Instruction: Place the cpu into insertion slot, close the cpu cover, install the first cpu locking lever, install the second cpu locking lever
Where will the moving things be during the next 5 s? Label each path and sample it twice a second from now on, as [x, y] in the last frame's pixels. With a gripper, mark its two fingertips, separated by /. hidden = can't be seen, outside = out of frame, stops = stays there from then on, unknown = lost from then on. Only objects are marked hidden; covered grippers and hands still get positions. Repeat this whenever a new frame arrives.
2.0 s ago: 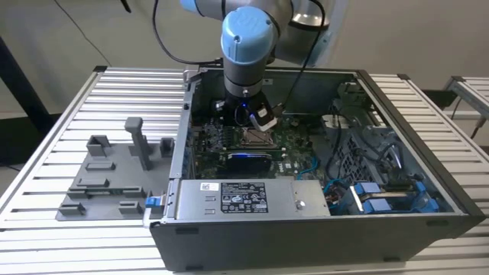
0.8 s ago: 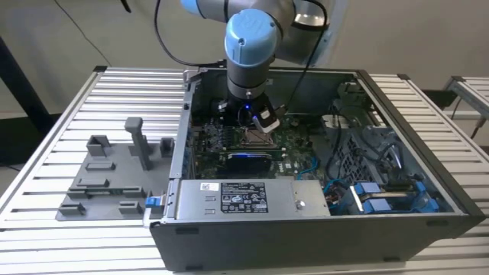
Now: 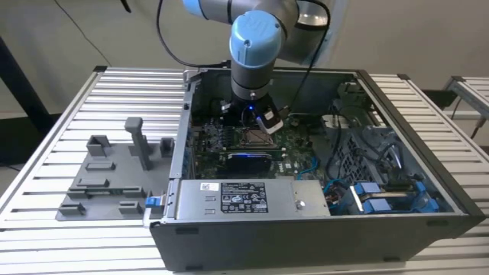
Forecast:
gripper: [246, 126]/[245, 126] [248, 126]/[248, 126] [250, 126]/[250, 126] [253, 127]/[253, 127] [255, 127]/[255, 127] [258, 127]/[257, 127] [260, 127]/[260, 127] [262, 127]/[261, 127] [264, 127]/[264, 127] [265, 125]/[265, 125] [265, 121]/[265, 121]

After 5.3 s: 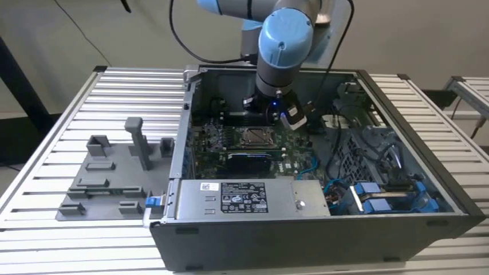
gripper: [265, 118]/[265, 118] [266, 112]/[266, 112] [264, 110]/[264, 110] [262, 111]/[262, 111] [260, 115]/[259, 115] [257, 118]/[257, 118] [254, 120]/[254, 120] [252, 120]/[252, 120] stops

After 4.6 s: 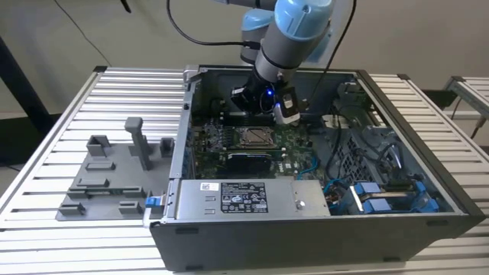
gripper: [250, 120]/[249, 120] [249, 122]/[248, 122] [249, 127]/[249, 127] stops

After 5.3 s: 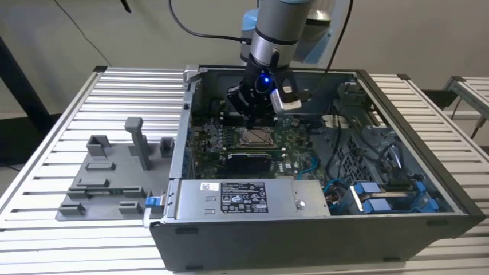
gripper: [250, 128]/[250, 128] [249, 129]/[249, 129] [249, 129]/[248, 129] [248, 130]/[247, 129] [246, 131]/[246, 131] [244, 133]/[244, 133] [242, 135]/[242, 135] [240, 136]/[240, 136] [239, 137]/[239, 137] stops

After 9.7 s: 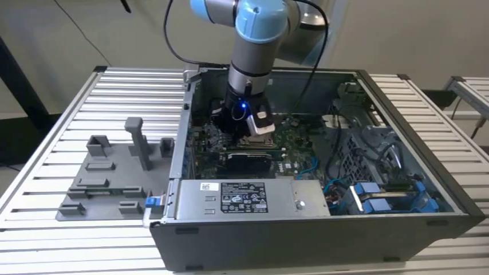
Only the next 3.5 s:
gripper: [234, 146]/[234, 146] [235, 140]/[234, 140] [235, 139]/[235, 139] [241, 141]/[241, 141] [242, 135]/[241, 135] [242, 128]/[242, 128] [243, 123]/[242, 123] [243, 123]/[242, 123]

